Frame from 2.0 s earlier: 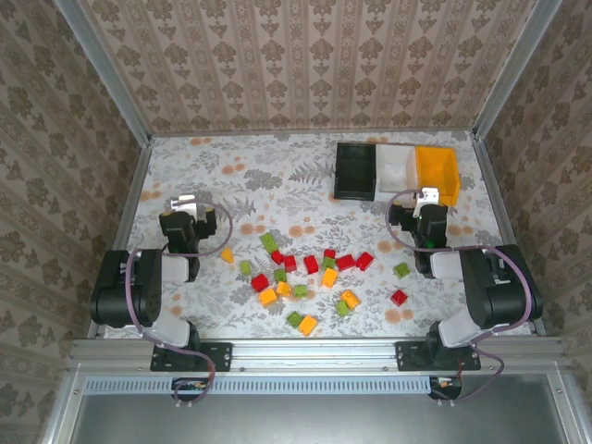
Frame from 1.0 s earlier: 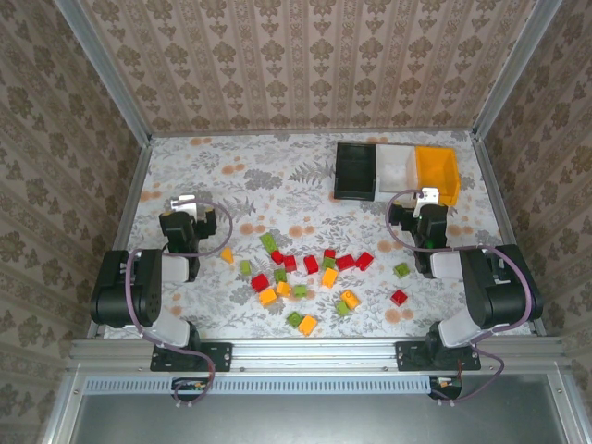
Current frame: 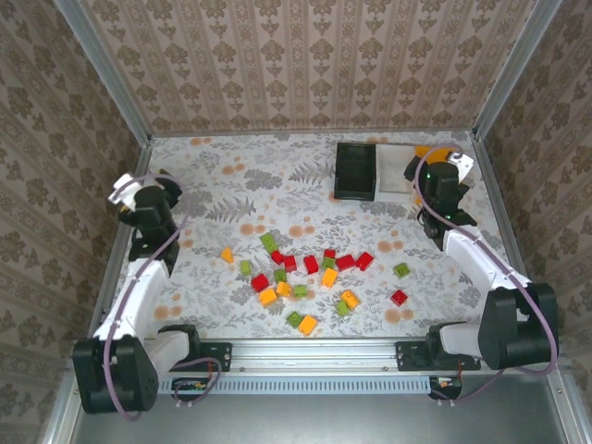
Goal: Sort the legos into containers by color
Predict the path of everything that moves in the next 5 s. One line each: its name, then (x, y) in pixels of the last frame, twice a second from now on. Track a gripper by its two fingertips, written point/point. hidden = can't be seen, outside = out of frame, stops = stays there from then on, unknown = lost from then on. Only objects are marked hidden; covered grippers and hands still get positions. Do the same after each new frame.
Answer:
joined black, white and yellow bins: (396, 173) (396, 173) (395, 173) (380, 175) (326, 195) (317, 203) stops
robot's left gripper: (131, 201)/(157, 176) (155, 207)/(175, 183) (182, 215)/(203, 192) (191, 217)/(213, 196) (193, 222)/(215, 202) (190, 229)/(213, 209) (191, 232)/(214, 211) (197, 230)/(220, 212) (198, 234)/(222, 216) stops
robot's right gripper: (421, 162)/(450, 180) (402, 158)/(430, 170) (409, 173)/(425, 179) (398, 182)/(404, 184) (339, 201)/(345, 202) (335, 209)/(341, 209) (327, 204)/(348, 205) (329, 245)/(350, 241) (333, 310)/(348, 301) (338, 320)/(353, 311) (338, 311)/(346, 306)

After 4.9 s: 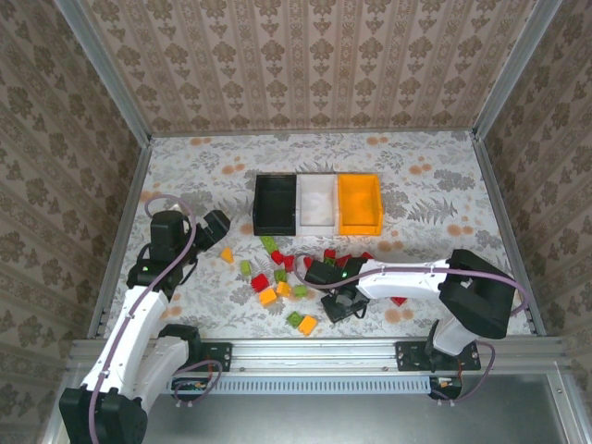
red rectangular lego: (364, 261) (364, 261) (364, 261) (364, 261) (364, 261) (364, 261) (364, 261) (369, 263) (369, 258) (323, 218) (312, 213)
robot's left gripper: (199, 237)/(223, 219) (204, 238)/(228, 220) (207, 237)/(234, 221) (210, 236)/(236, 222) (211, 234)/(238, 221) (213, 237)/(240, 224) (215, 238)/(241, 225) (216, 239)/(242, 226) (216, 239)/(242, 226) (215, 242)/(241, 229) (212, 250)/(236, 238)
robot's right gripper: (336, 313)/(347, 306) (338, 275)/(344, 272) (354, 202)/(361, 203) (348, 196)/(365, 197) (346, 192)/(370, 194) (362, 249)/(388, 251) (357, 251)/(382, 257) (364, 256)/(382, 263) (367, 254)/(376, 256) (311, 208)/(321, 208) (304, 201)/(324, 200)

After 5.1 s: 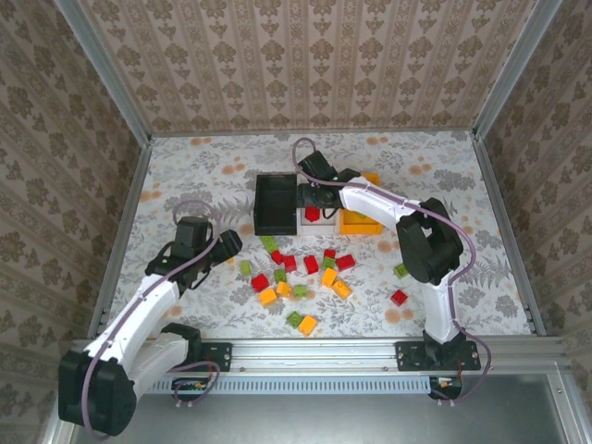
orange wedge lego: (227, 254) hidden hidden hidden (283, 213) (279, 220) stops
robot's left gripper: (211, 253)/(234, 241) (220, 256)/(234, 249) (225, 253)/(232, 249) (257, 203)/(266, 201) (265, 197)/(282, 193) (253, 206)/(283, 202) (242, 229)/(272, 223) (238, 232)/(268, 225) (238, 233)/(268, 225) (234, 235)/(264, 227) (230, 238)/(259, 230)
robot's right gripper: (303, 199)/(324, 198) (311, 200)/(334, 201) (321, 203)/(344, 204) (344, 222)/(367, 225) (361, 228)/(385, 234) (389, 249)/(414, 260) (390, 266)/(413, 277) (393, 269)/(411, 276) (391, 266)/(404, 271) (366, 224)/(379, 227) (349, 194)/(362, 196)

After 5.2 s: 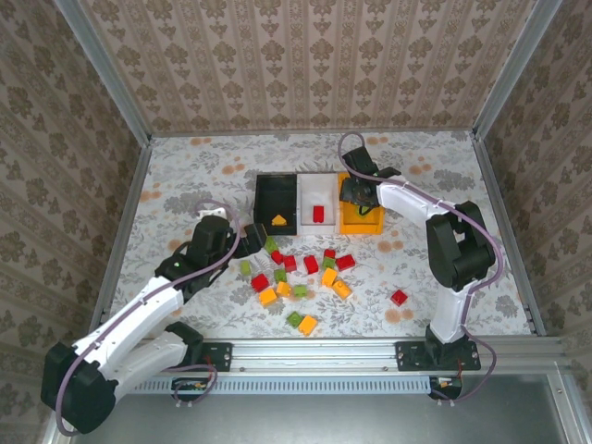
red square lego: (399, 297) (399, 297) (399, 297) (397, 294) (386, 280) (376, 266) (367, 254) (310, 208) stops
robot's left gripper: (229, 238)/(258, 230) (228, 241)/(258, 233) (229, 238)/(259, 230) (231, 242)/(259, 233) (226, 241)/(254, 231) (225, 242)/(252, 232) (225, 243)/(252, 232) (224, 243)/(252, 232) (247, 244)/(274, 241) (272, 253)/(295, 255) (277, 256)/(297, 259)
robot's right gripper: (348, 193)/(365, 196) (348, 190)/(370, 195) (376, 260)/(400, 266) (382, 286)/(406, 295) (384, 295)/(407, 304) (383, 296)/(395, 299) (350, 237)/(359, 239) (311, 199)/(325, 200) (312, 199)/(332, 200) (329, 208)/(351, 210) (336, 203)/(357, 206)

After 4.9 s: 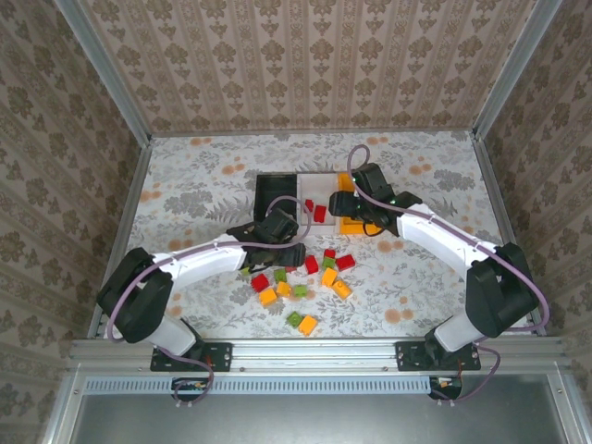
red rectangular lego: (290, 264) (290, 264) hidden hidden hidden hidden hidden hidden (321, 194) stops
robot's left gripper: (276, 253)/(298, 255) (280, 255)/(298, 259) (280, 262)/(300, 268) (280, 267)/(299, 274) (284, 263)/(298, 268) (288, 256)/(297, 260) (308, 204)/(317, 206) (309, 195)/(327, 198) (288, 195)/(319, 198) (248, 233)/(280, 233) (241, 235)/(273, 233)
robot's right gripper: (335, 204)/(356, 207) (337, 201)/(359, 205) (338, 200)/(360, 204) (342, 197)/(364, 201) (344, 197)/(366, 201) (346, 196)/(367, 201) (352, 202)/(373, 208) (355, 222)/(376, 227) (336, 279)/(356, 274) (336, 293)/(354, 284) (337, 290)/(346, 285)

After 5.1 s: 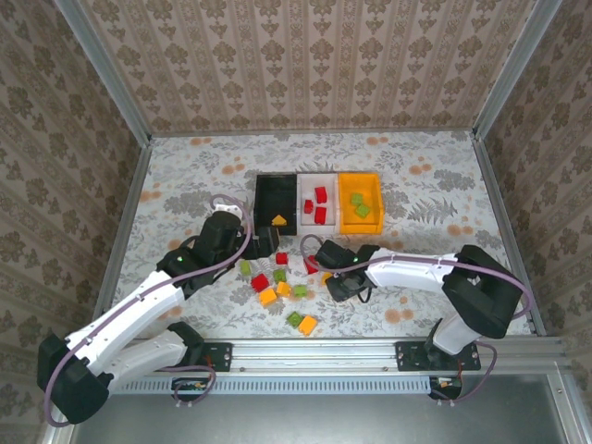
small green lego: (245, 267) (245, 267) hidden hidden hidden hidden hidden hidden (368, 211) (369, 214) (370, 217)
robot's left gripper: (241, 235)/(272, 233) (231, 244)/(262, 241) (225, 257)/(255, 252) (229, 262)/(252, 257) (236, 268)/(250, 265) (245, 261)/(251, 260) (310, 202)/(316, 202) (358, 182)/(366, 184) (346, 178)/(375, 183) (285, 203)/(316, 209) (244, 239)/(276, 240)
robot's right gripper: (338, 290)/(347, 285) (300, 248)/(309, 244) (266, 199)/(276, 197) (262, 197)/(282, 193) (279, 201)/(300, 197) (309, 216)/(332, 214) (356, 234)/(380, 237) (369, 241)/(393, 244) (351, 252)/(374, 252) (321, 275)/(343, 270) (329, 273)/(345, 270)

